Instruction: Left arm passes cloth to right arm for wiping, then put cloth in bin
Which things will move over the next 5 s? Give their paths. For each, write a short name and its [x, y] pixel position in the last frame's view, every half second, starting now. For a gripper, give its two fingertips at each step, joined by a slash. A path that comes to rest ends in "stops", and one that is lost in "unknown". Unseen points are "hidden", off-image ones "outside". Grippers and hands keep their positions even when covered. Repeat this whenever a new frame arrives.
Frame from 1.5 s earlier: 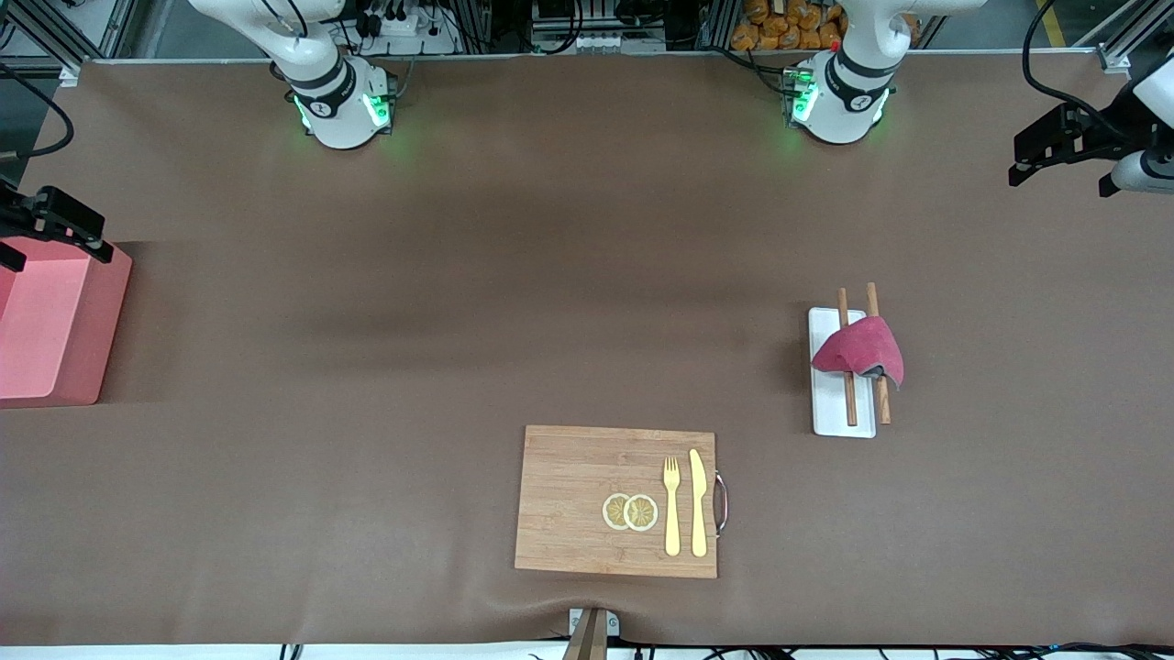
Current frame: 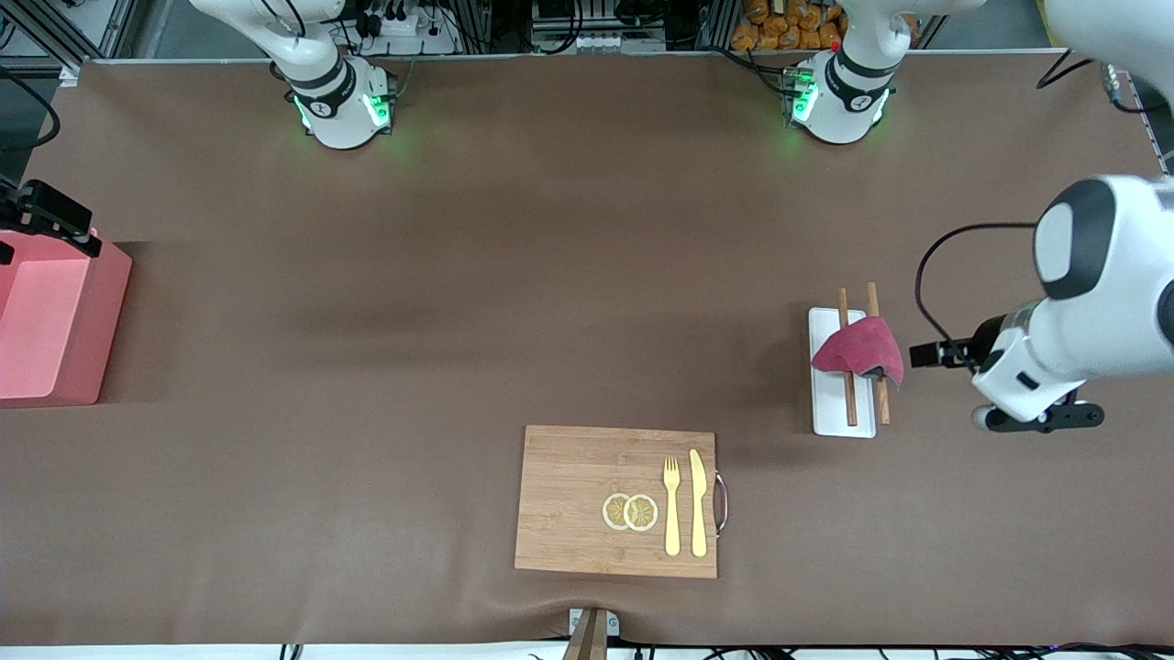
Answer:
pink cloth: [860, 348] [860, 348] [860, 348] [860, 348] [859, 348] [844, 342] [787, 323] [685, 296] [536, 260] [451, 252] [461, 261]
robot's left gripper: [919, 360]/[982, 355] [890, 370]/[947, 359] [874, 366]/[929, 355] [862, 375]/[914, 363] [859, 370]/[891, 363] [878, 370]/[882, 369] [866, 352]/[869, 352] [663, 298]/[666, 298] [501, 238]/[505, 238] [451, 254]/[454, 254] [453, 262]/[456, 262]
robot's right gripper: [14, 257]/[95, 251] [11, 258]/[93, 252] [27, 264]/[105, 257] [23, 262]/[100, 256] [27, 257]/[104, 252] [21, 255]/[97, 250] [78, 238]/[138, 249] [218, 214]/[261, 252] [337, 209]/[362, 269] [391, 200]/[417, 261] [427, 223]/[442, 260]

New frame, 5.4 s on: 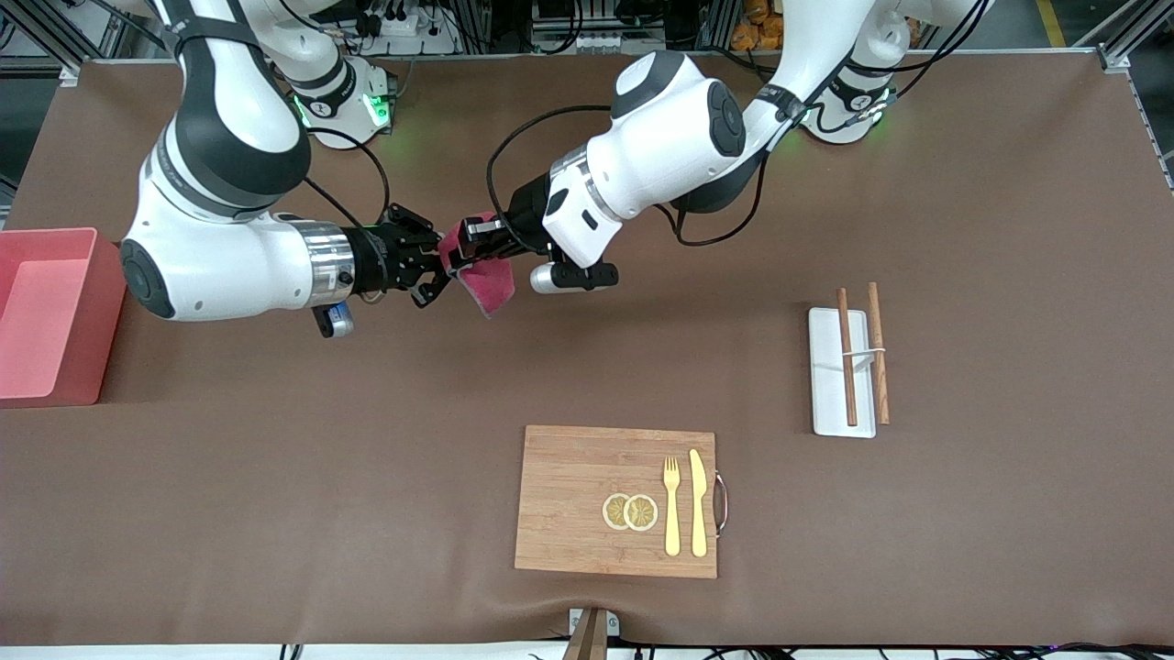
pink cloth: [475, 266] [473, 269] [452, 275] [451, 306] [451, 337] [336, 341] [213, 342] [200, 348] [315, 346] [442, 330] [337, 341]
robot's left gripper: [452, 262]/[455, 262] [451, 263]/[455, 263] [477, 300]/[515, 296] [668, 395]/[718, 379] [857, 436]/[905, 410] [969, 405]/[1026, 384] [1017, 318]/[1092, 310] [1013, 233]/[1099, 237] [995, 217]/[1079, 224] stops
robot's right gripper: [461, 243]/[466, 255] [455, 254]/[455, 257] [433, 265]/[434, 267] [467, 307]/[469, 308] [434, 332]/[436, 333] [298, 352]/[299, 353] [147, 343]/[149, 343] [174, 352]/[176, 352] [297, 355]/[299, 356] [423, 335]/[425, 336] [326, 344]/[328, 344]

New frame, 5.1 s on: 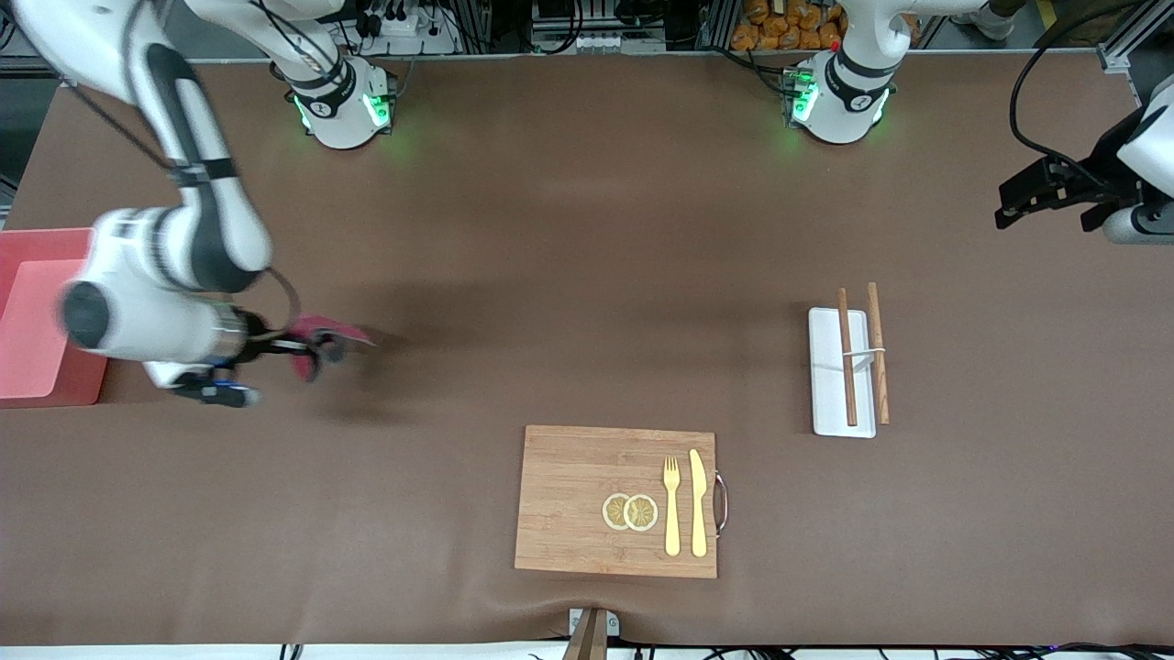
pink cloth: [323, 343] [139, 330] [84, 333] [28, 335] stops
robot's left gripper: [1001, 222]/[1080, 223] [1017, 235]/[1097, 235] [1029, 238]/[1109, 237] [1019, 239]/[1100, 239] [1024, 243]/[1105, 243] [1022, 245]/[1103, 245] [1032, 247]/[1115, 245] stops
robot's right gripper: [299, 345]/[301, 345] [93, 324]/[95, 323] outside outside outside/[18, 329] outside/[16, 327] [54, 332]/[115, 331] [70, 279]/[135, 287] [77, 269]/[142, 281] [88, 266]/[152, 280] [85, 259]/[148, 272]

